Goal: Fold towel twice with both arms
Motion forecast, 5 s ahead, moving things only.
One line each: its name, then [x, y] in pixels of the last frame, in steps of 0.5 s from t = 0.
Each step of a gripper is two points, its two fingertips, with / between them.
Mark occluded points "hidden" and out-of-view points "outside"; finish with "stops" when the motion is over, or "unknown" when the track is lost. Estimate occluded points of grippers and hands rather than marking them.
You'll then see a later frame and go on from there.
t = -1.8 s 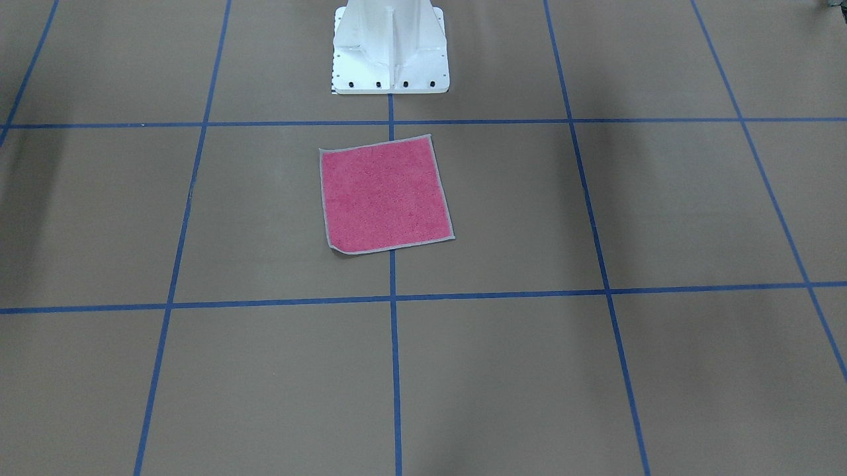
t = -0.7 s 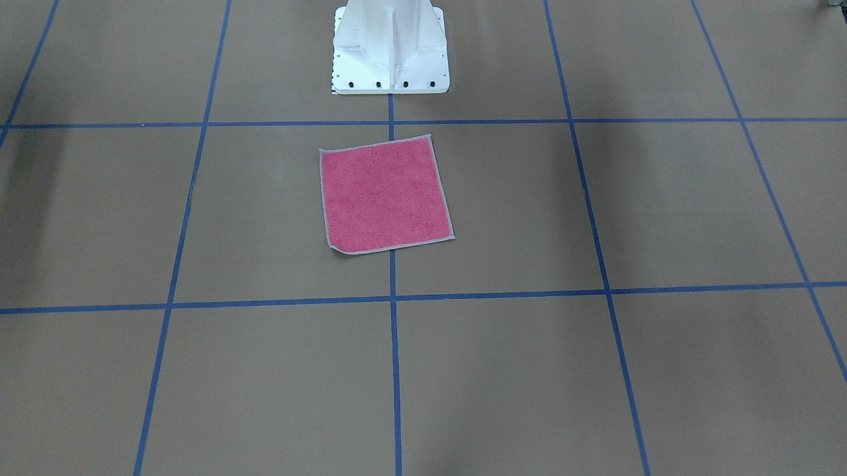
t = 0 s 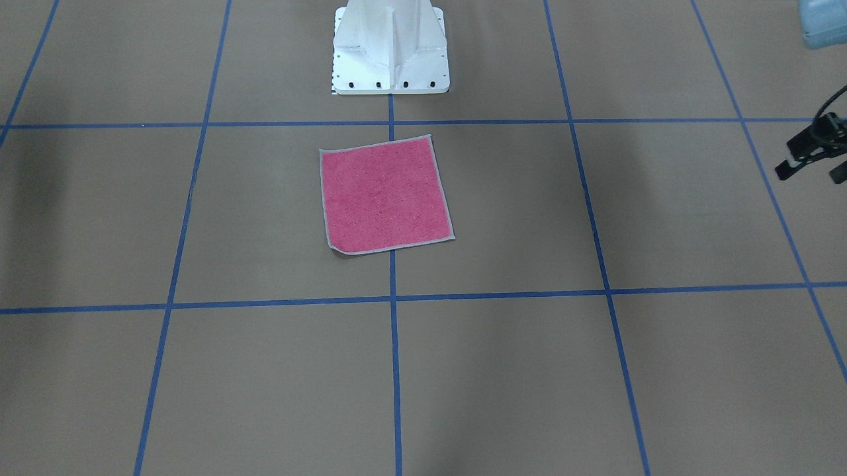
robot's left gripper: [832, 180]/[781, 175] [632, 181]/[589, 184] [505, 157]/[465, 161] [448, 132]/[410, 132] [441, 131]/[404, 131] [441, 138]/[404, 139] [438, 142]/[405, 143] [437, 143]/[407, 144] [435, 140]/[406, 141] [428, 143]/[402, 144] [421, 143]/[404, 144]
robot's right gripper: outside outside [101, 226]/[60, 232] [196, 207]/[158, 216] [246, 184]/[212, 194] [300, 167]/[266, 176] [310, 161]/[276, 169] stops

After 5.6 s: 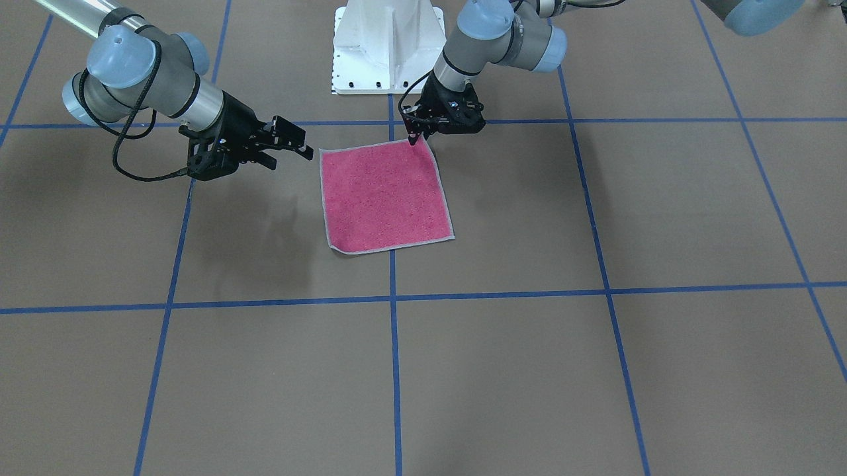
robot's right gripper: [312, 156]/[279, 166] [322, 147]/[289, 157] [328, 143]/[297, 149] [341, 138]/[311, 142] [337, 147]/[310, 149] [340, 147]/[315, 149] [338, 148]/[318, 149] [338, 150]/[318, 151] [342, 153]/[324, 153] [331, 159]/[329, 159] [334, 152]/[333, 153]

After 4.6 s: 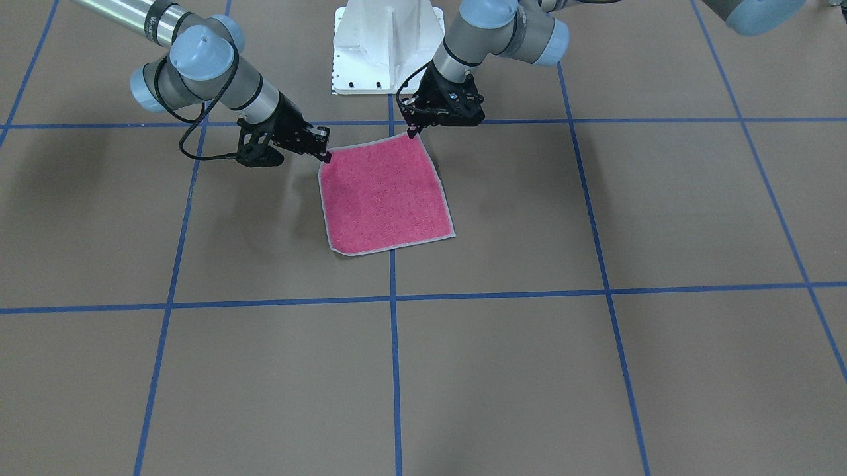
pink and grey towel: [385, 194] [387, 194] [388, 193] [389, 196] [390, 205] [390, 214] [391, 216] stops
robot's left gripper: [410, 137]/[409, 137] [412, 127]/[412, 127] [425, 139]/[424, 139] [429, 158]/[429, 158] [424, 175]/[424, 175] [432, 187]/[431, 187] [435, 191]/[435, 191] [439, 196]/[438, 196] [441, 198]/[440, 198] [439, 196]/[432, 197] [452, 191]/[417, 196]
robot's right gripper: [330, 159]/[330, 159] [336, 148]/[335, 149] [339, 149]/[339, 149] [338, 165]/[338, 165] [336, 189]/[335, 189] [336, 206]/[335, 206] [334, 214]/[334, 214] [336, 220]/[335, 220] [337, 222]/[336, 222] [349, 221]/[329, 220] [349, 223]/[315, 220]

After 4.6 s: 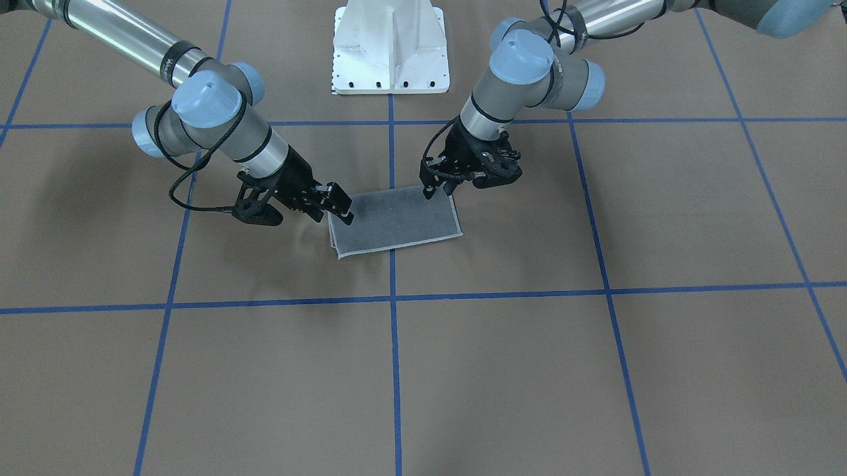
pink and grey towel: [394, 221] [394, 221] [394, 221] [394, 221] [394, 221] [394, 221] [392, 218] [391, 216] [390, 211] [402, 180] [409, 167]
robot's left gripper: [443, 194]/[427, 197] [452, 191]/[415, 196] [455, 196]/[417, 202] [458, 199]/[420, 206] [459, 201]/[422, 208] [459, 200]/[421, 207] [460, 201]/[422, 208] stops
robot's right gripper: [351, 221]/[324, 218] [348, 225]/[313, 221] [348, 222]/[315, 216] [350, 217]/[317, 209] [351, 213]/[319, 206] [350, 209]/[325, 203] [346, 208]/[328, 203] [332, 207]/[331, 207] [343, 179]/[342, 179] [379, 131]/[378, 131] [400, 112]/[400, 112]

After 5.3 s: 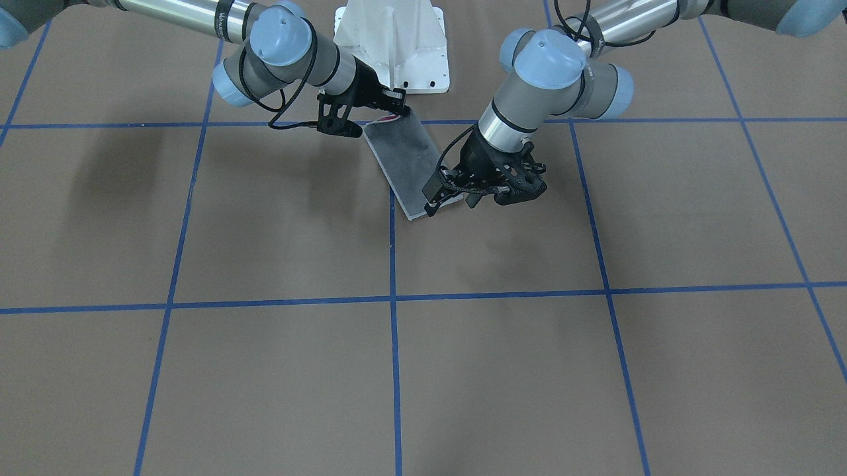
pink and grey towel: [413, 163] [413, 163] [413, 163] [413, 163] [413, 163] [413, 163] [411, 162] [408, 162] [404, 168] [400, 187] [396, 205]
robot's left gripper: [467, 206]/[429, 213] [466, 205]/[428, 212] [444, 194]/[422, 199] [432, 181]/[426, 183] [459, 181]/[428, 189] [468, 189]/[434, 199] [466, 195]/[436, 204] [447, 200]/[445, 200] [430, 199]/[429, 199] [406, 216]/[405, 216] [403, 253]/[402, 253]
robot's right gripper: [406, 111]/[403, 110] [412, 116]/[386, 114] [373, 151]/[340, 144] [357, 169]/[324, 160] [356, 173]/[324, 163] [355, 176]/[322, 167] [354, 177]/[321, 168] [351, 179]/[318, 169] [347, 181]/[314, 171] [341, 185]/[309, 174] [334, 187]/[303, 176]

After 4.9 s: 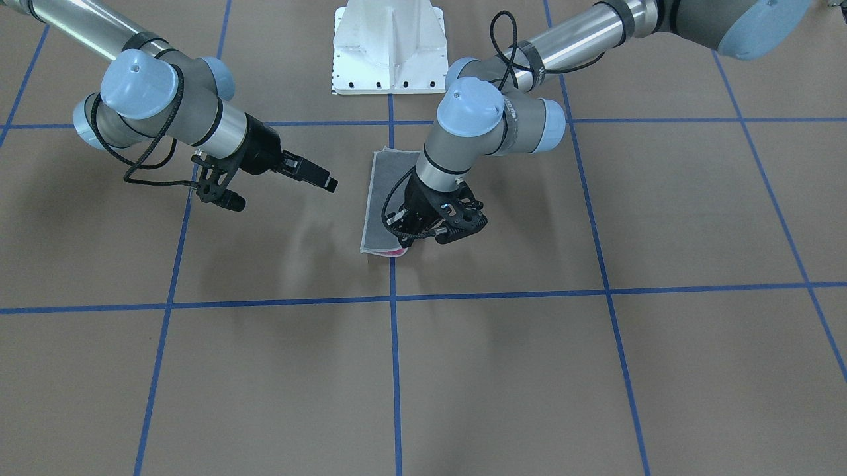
pink and grey towel: [396, 202] [397, 217] [399, 231] [400, 242] stops
robot's left gripper: [403, 245]/[402, 245] [410, 279]/[409, 280] [419, 288]/[395, 297] [417, 270]/[375, 283] [410, 256]/[369, 268] [421, 255]/[381, 267] [424, 255]/[384, 267] [427, 255]/[388, 268] [428, 255]/[390, 268] [420, 246]/[380, 257] [433, 226]/[394, 235]

